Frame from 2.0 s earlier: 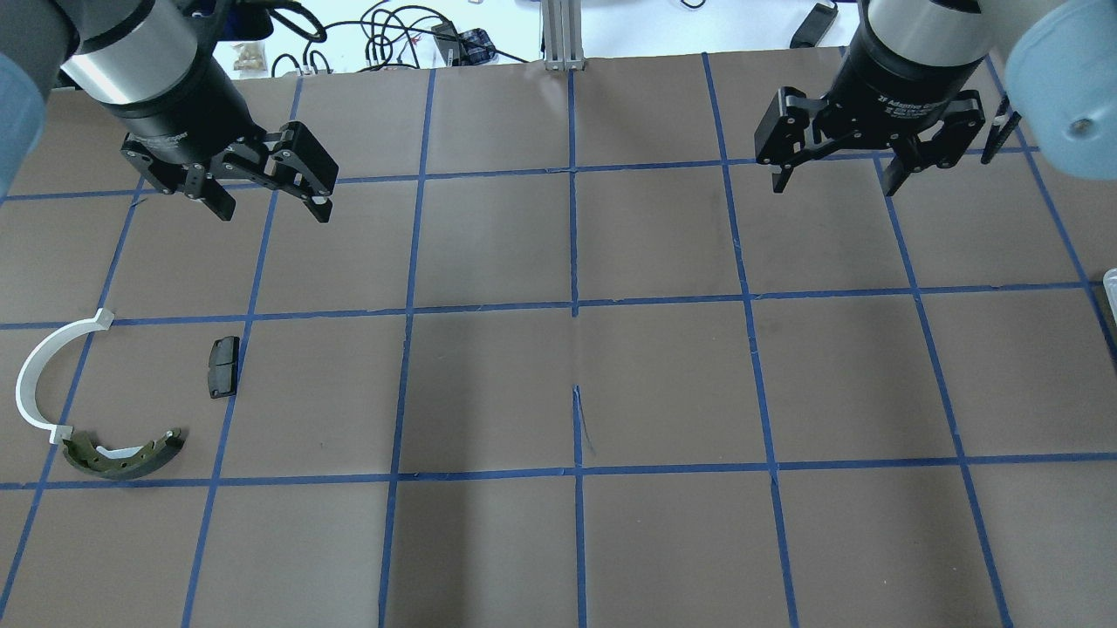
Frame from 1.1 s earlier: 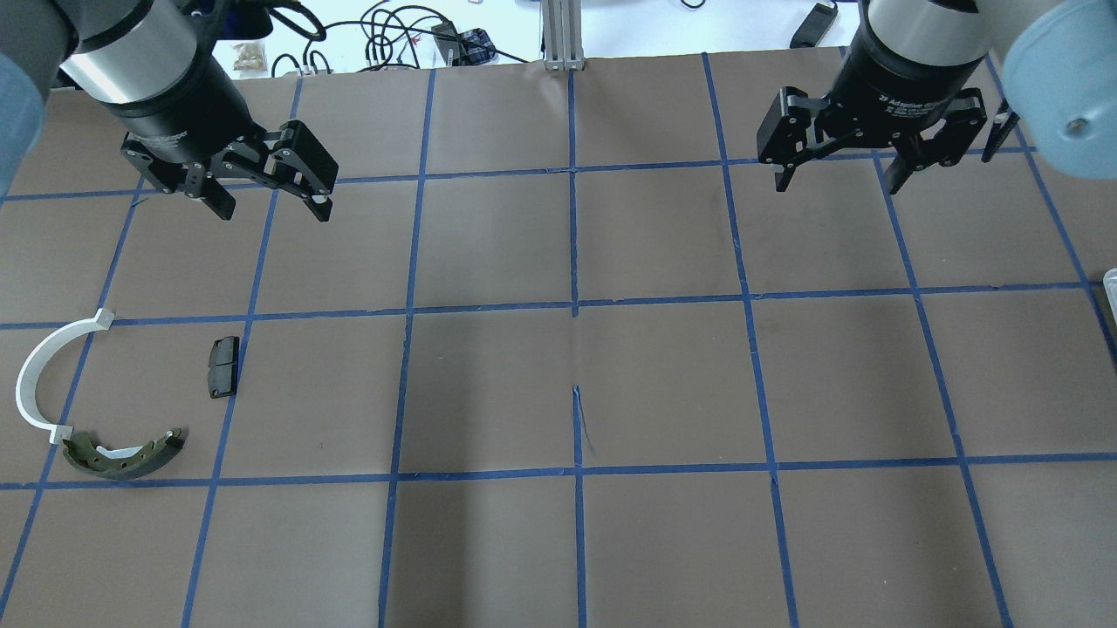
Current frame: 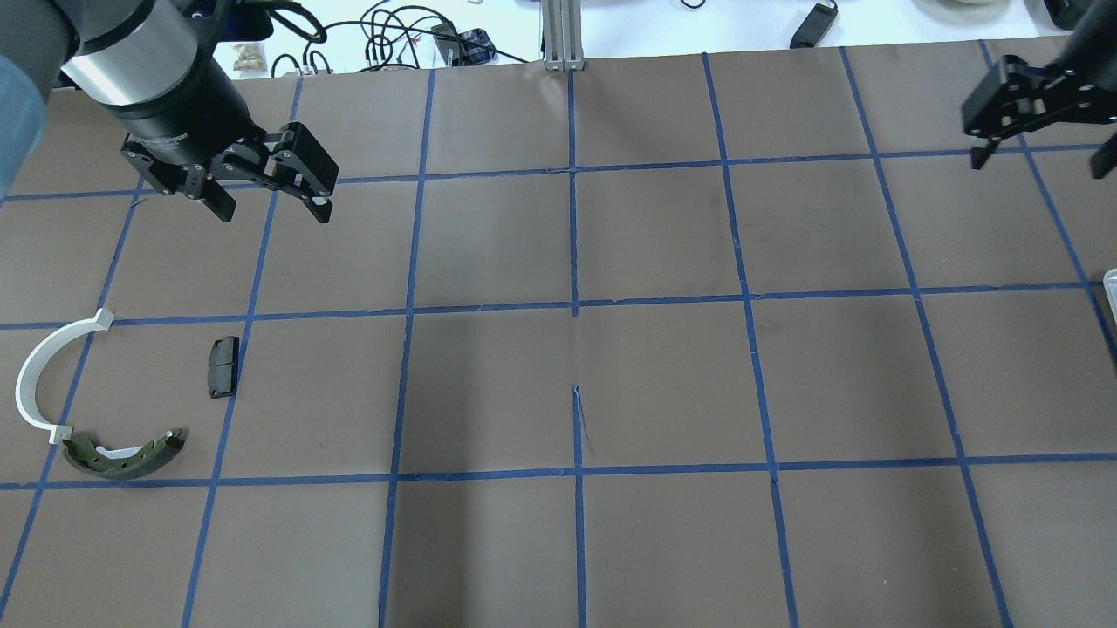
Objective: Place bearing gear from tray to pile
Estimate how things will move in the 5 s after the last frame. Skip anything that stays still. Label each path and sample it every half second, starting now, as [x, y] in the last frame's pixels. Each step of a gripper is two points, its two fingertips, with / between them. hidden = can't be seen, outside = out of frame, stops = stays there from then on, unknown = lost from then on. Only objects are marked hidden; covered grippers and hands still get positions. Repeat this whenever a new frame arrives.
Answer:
small black bearing gear: hidden hidden hidden hidden hidden hidden hidden hidden [1044, 309] [941, 307] hidden
robot's right gripper: [1049, 168]/outside outside outside outside outside outside outside outside [1115, 305]/outside [931, 299]/[951, 310] [731, 282]/[744, 296]

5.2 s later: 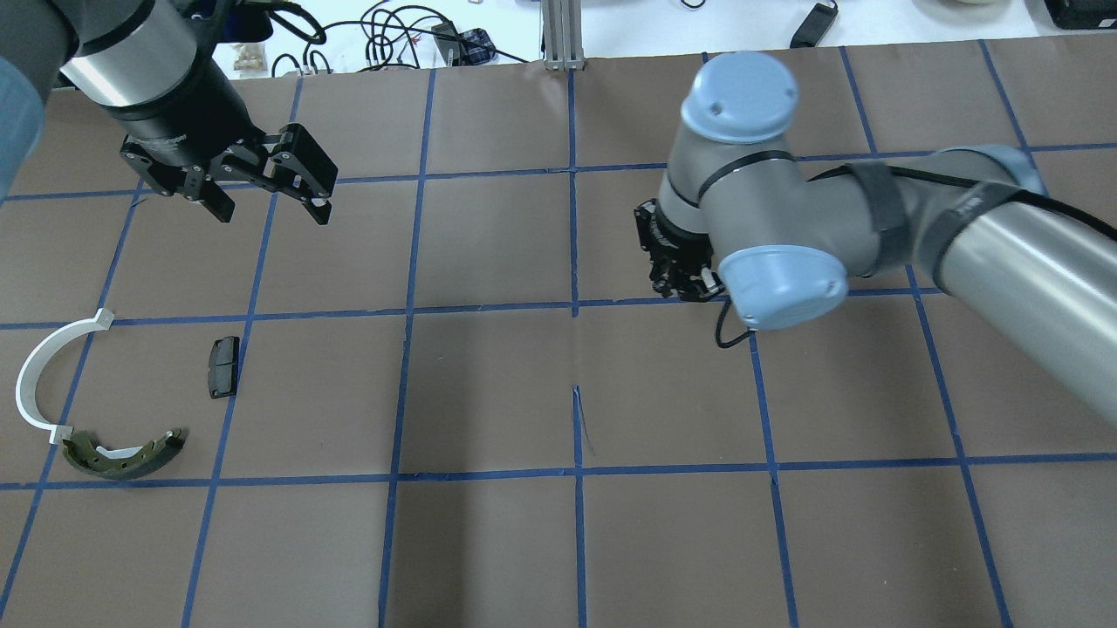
small black bearing gear: hidden hidden [537, 304] [524, 304] [524, 304] [524, 304] [524, 304] [524, 304] [524, 304] [524, 304] [472, 276]
robot's left gripper: [238, 218]/[327, 220] [238, 218]/[327, 220] [238, 218]/[327, 220] [252, 223]/[339, 222] [374, 235]/[453, 226] [479, 273]/[548, 264] [498, 304]/[560, 294] [500, 305]/[559, 293] [499, 311]/[556, 299] [520, 310]/[536, 307] [481, 283]/[496, 280]
robot's right gripper: [663, 277]/[674, 291] [575, 288]/[582, 302] [565, 276]/[587, 314] [681, 220]/[734, 263] [906, 201]/[990, 228] [1099, 231]/outside outside outside outside outside outside

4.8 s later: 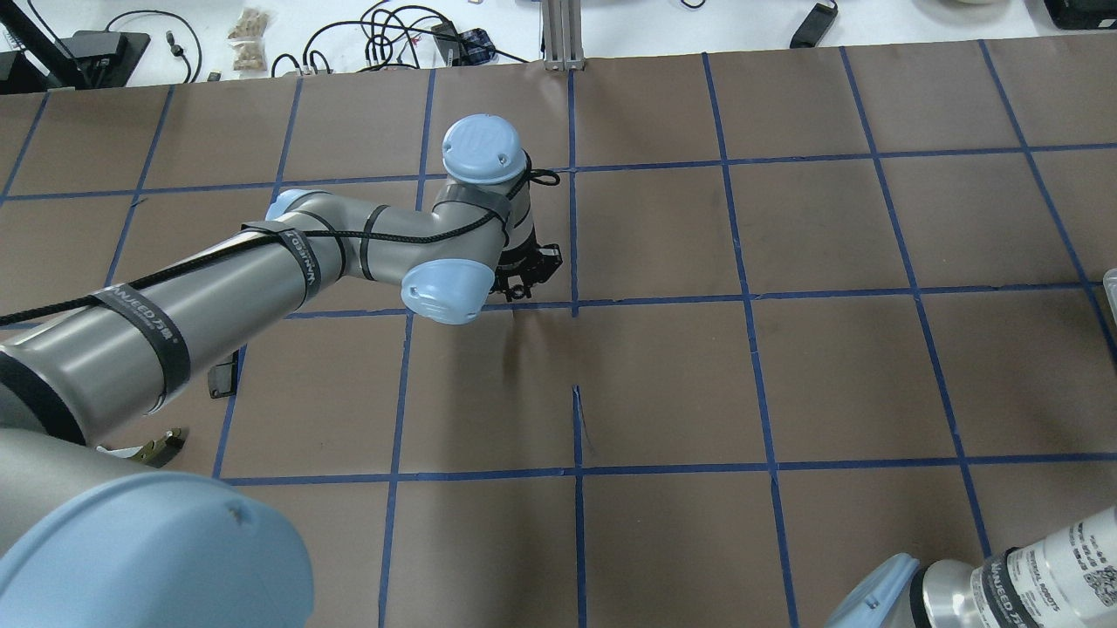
small black bearing gear: [517, 290] [402, 265] [243, 278] [203, 308] [163, 337] [159, 340] [159, 340] [159, 340] [159, 340] hidden hidden
small black bearing gear: hidden hidden hidden hidden [833, 338] [685, 334] [593, 342] [579, 343] stops
robot's left gripper: [511, 298]/[526, 295] [407, 266]/[423, 265] [235, 282]/[250, 285] [148, 327]/[162, 330] [134, 325]/[173, 333] [142, 255]/[195, 267] [207, 210]/[273, 218] [246, 221]/[312, 230] [324, 239]/[391, 245] [468, 291]/[535, 289] [551, 335]/[615, 328]
robot's right gripper: outside outside outside [1049, 321]/[1070, 329] [845, 334]/[863, 346] [677, 325]/[686, 340] [592, 332]/[595, 347] [578, 312]/[587, 353] [599, 238]/[628, 296] [684, 207]/[740, 251] [759, 197]/[838, 214]

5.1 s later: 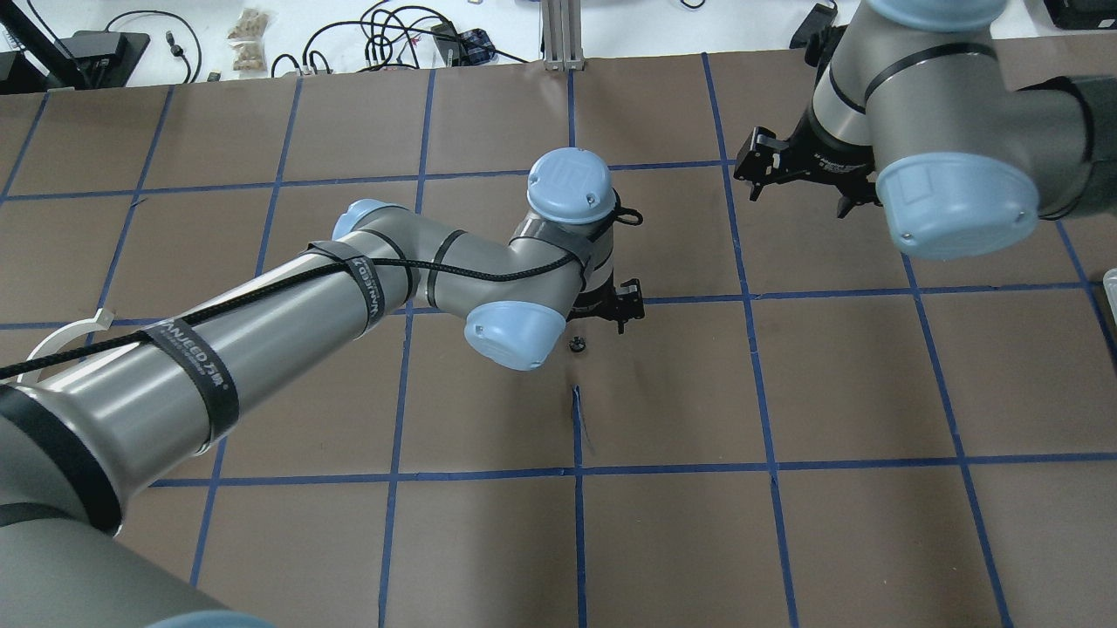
small black bearing gear: [578, 344] [578, 344] [578, 344] [531, 325] [445, 290] [346, 289] [277, 309] [208, 328] [182, 335] stops
robot's left gripper: [555, 339]/[618, 331] [568, 357]/[620, 350] [573, 354]/[611, 348] [577, 345]/[593, 342] [452, 298]/[469, 298] [280, 291]/[296, 293] [179, 321]/[194, 323] [172, 337]/[186, 339] [162, 333]/[186, 337] [135, 285]/[194, 297] [199, 221]/[271, 229]
robot's right gripper: [759, 194]/[839, 210] [766, 161]/[858, 170] [762, 164]/[855, 172] [762, 172]/[854, 181] [761, 176]/[853, 184] [761, 178]/[853, 186] stops

